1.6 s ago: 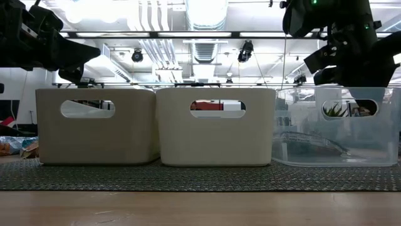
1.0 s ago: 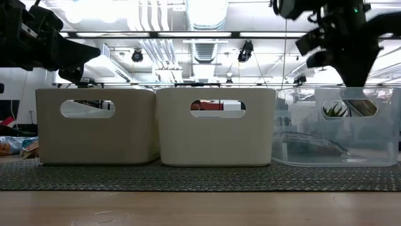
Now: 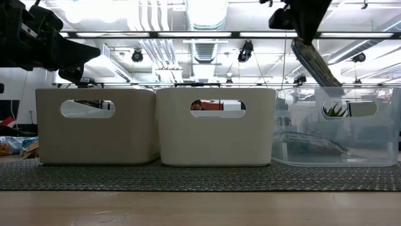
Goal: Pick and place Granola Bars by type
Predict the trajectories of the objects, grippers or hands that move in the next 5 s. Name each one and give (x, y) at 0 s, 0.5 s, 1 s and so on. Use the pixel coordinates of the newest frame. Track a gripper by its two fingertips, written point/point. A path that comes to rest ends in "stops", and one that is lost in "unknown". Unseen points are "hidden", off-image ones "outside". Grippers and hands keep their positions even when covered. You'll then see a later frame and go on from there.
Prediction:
silver-wrapped granola bar: (317, 67) (308, 77) (301, 87) (300, 95) (301, 97) (304, 106) (308, 120) (312, 133) stops
robot's right gripper: (307, 46)/(307, 46) (294, 55)/(294, 55) (288, 66)/(288, 66) (286, 78)/(286, 78) (290, 78)/(290, 78) (298, 80)/(298, 81) (301, 80)/(297, 83) (299, 72)/(299, 72) (310, 41)/(310, 41) outside outside

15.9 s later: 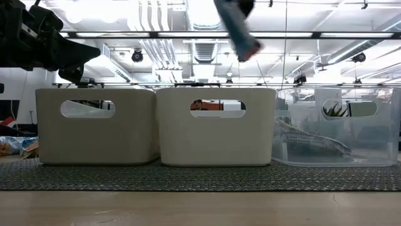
green and red granola bar: (236, 25) (173, 12) (143, 18) (140, 48) (145, 72) (139, 74) (131, 75) (124, 76) (126, 81) (137, 87) hidden
robot's right gripper: (227, 2)/(226, 3) outside (147, 6)/(147, 7) (148, 41)/(149, 41) (155, 65)/(156, 66) (150, 71)/(150, 71) (135, 69)/(135, 69) (135, 71)/(135, 71) (137, 75)/(138, 76) (134, 70)/(143, 84) (134, 63)/(142, 78)

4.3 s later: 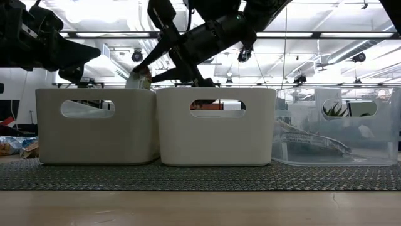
robot's right gripper: (136, 73)/(141, 82) (134, 69)/(143, 85) (142, 36)/(144, 41) outside outside outside (268, 4)/(268, 4) (291, 19)/(291, 19) (305, 29)/(305, 29) (313, 49)/(313, 49) (313, 51)/(313, 51)

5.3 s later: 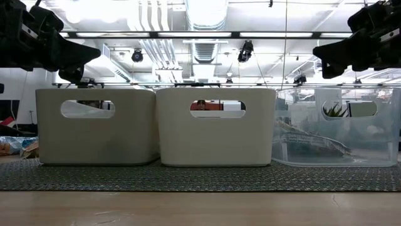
robot's left gripper: (97, 57)/(97, 57) (97, 57)/(97, 57) (97, 58)/(97, 58) (98, 57)/(98, 57) (98, 42)/(98, 42) (97, 30)/(97, 30) (98, 8)/(98, 8) outside outside (121, 10)/(122, 6) (116, 27)/(116, 23)

